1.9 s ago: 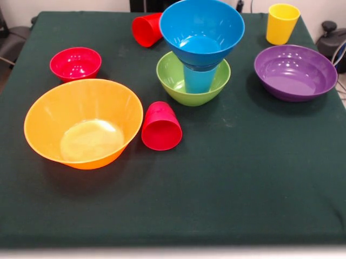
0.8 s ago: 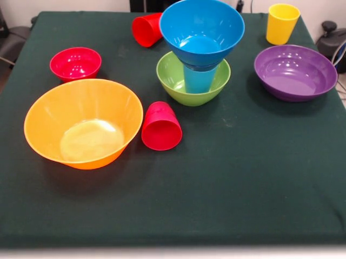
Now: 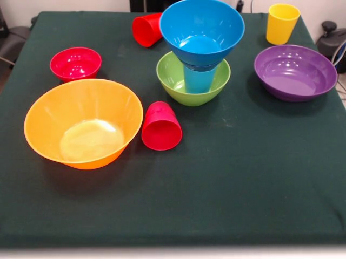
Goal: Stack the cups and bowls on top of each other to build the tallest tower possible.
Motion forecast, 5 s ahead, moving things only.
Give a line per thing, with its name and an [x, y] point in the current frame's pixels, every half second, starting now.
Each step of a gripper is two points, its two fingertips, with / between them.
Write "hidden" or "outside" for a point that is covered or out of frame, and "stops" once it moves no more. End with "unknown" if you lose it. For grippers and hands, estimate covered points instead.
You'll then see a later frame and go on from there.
robot gripper: outside outside [199, 13]/[330, 9] [213, 80]/[325, 79] [211, 108]/[315, 108] [217, 119]/[319, 120] [210, 136]/[316, 135] [160, 167]/[247, 171] [128, 170]/[205, 171] [104, 167]/[175, 164] [99, 169]/[167, 164]

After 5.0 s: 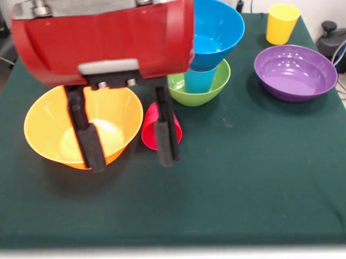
robot gripper: [99, 169]/[167, 164] [138, 139]/[202, 129] [153, 115]/[213, 106] [153, 107]/[209, 97] [127, 120]/[181, 112] [100, 137]/[151, 131] [85, 161]/[135, 158] [89, 177]/[138, 174] [91, 175]/[139, 173] [87, 161]/[136, 159] [86, 138]/[136, 136]

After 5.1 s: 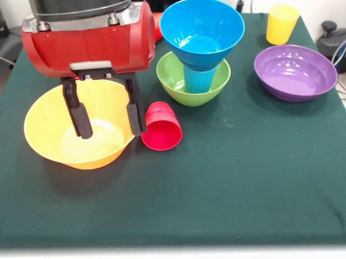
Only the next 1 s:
robot gripper: [86, 137]/[137, 134] [97, 149]/[144, 147] [91, 156]/[139, 154]

